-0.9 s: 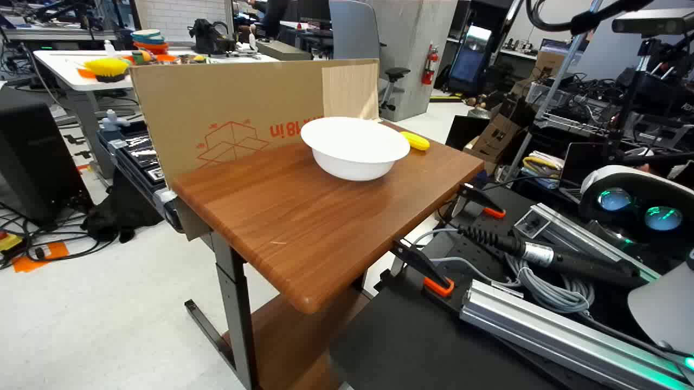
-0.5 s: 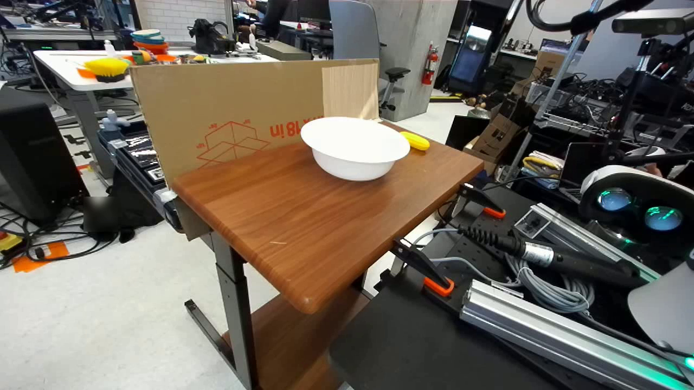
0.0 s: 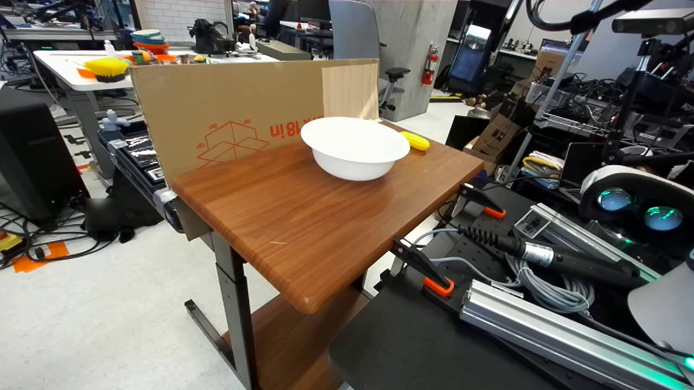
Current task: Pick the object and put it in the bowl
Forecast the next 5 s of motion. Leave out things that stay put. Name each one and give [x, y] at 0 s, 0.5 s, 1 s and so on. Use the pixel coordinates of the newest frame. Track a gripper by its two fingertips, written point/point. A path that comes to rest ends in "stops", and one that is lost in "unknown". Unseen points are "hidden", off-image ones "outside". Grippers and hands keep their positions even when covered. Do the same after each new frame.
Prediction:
yellow toy corn cob: [413, 141] [413, 141] [413, 141] [413, 141] [413, 141] [413, 141] [413, 141] [413, 141] [414, 141] [412, 137] [399, 120]
gripper: [467, 84]/[462, 82] [470, 65]/[453, 56] [467, 68]/[442, 60] [444, 77]/[416, 67] [443, 97]/[414, 89] [449, 108]/[421, 100] [423, 119]/[395, 109] [427, 135]/[399, 126] [428, 139]/[401, 131] [422, 150]/[399, 145] [405, 141]/[396, 139]

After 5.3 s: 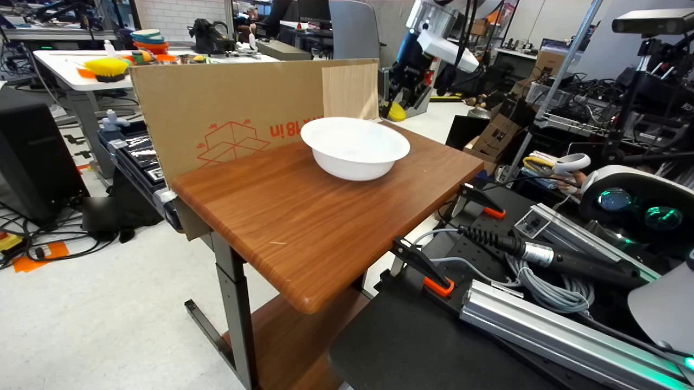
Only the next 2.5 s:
yellow toy corn cob: [393, 110] [353, 86] [366, 112] [379, 138] [368, 152] [361, 155]
gripper: [392, 118]/[383, 116] [348, 94]/[338, 92] [368, 123]/[358, 121] [379, 147]/[370, 147] [379, 137]/[354, 136] unknown

